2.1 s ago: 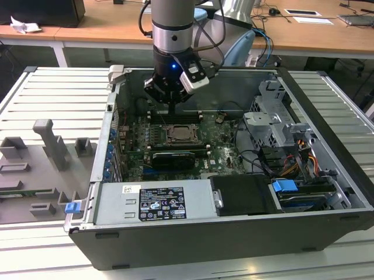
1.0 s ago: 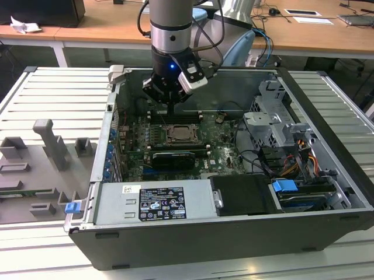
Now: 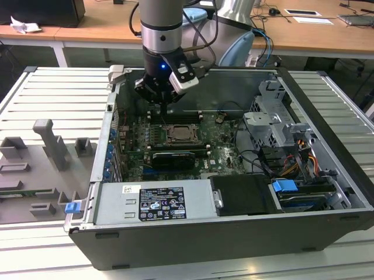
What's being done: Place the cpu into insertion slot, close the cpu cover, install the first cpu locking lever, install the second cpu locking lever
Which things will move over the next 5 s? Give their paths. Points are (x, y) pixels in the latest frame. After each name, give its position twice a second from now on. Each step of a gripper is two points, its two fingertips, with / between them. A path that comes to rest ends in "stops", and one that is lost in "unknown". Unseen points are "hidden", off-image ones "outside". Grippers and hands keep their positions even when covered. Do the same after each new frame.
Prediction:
metal CPU locking lever: (161, 117) (161, 117) (161, 117) (161, 117) (164, 117) (179, 120) stops
gripper: (165, 116)/(164, 116) (159, 117)/(159, 117) (156, 117)/(156, 117) (154, 118)/(154, 118) (153, 115)/(153, 115) (154, 114)/(154, 114) (160, 115)/(160, 115) (163, 115)/(163, 115) (163, 117)/(163, 117) (176, 118)/(175, 118) (179, 118)/(179, 118)

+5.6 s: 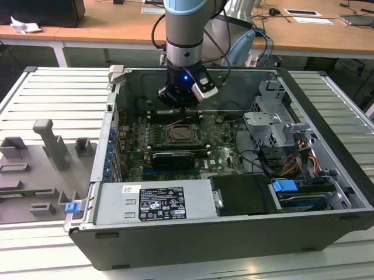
gripper: (181, 119)/(181, 119) (184, 119)/(184, 119) (186, 121)/(185, 121) stops

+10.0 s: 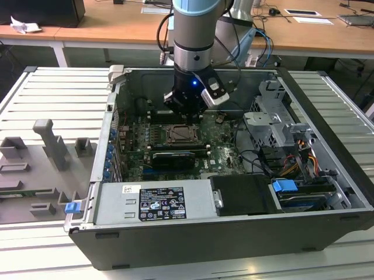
gripper: (189, 125)/(189, 125) (189, 127)/(189, 127) (190, 132)/(190, 132) (191, 136)/(190, 136) (187, 135)/(187, 135) (182, 138)/(182, 138) (179, 139)/(179, 139) (179, 140)/(179, 140) (177, 140)/(176, 140) (174, 141)/(174, 141) (172, 144)/(172, 144)

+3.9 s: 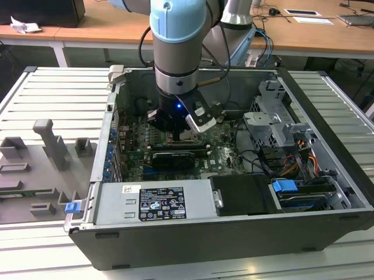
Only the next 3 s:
gripper: (178, 140)/(177, 140) (175, 141)/(174, 141) (172, 143)/(172, 143) (169, 145)/(169, 145) stops

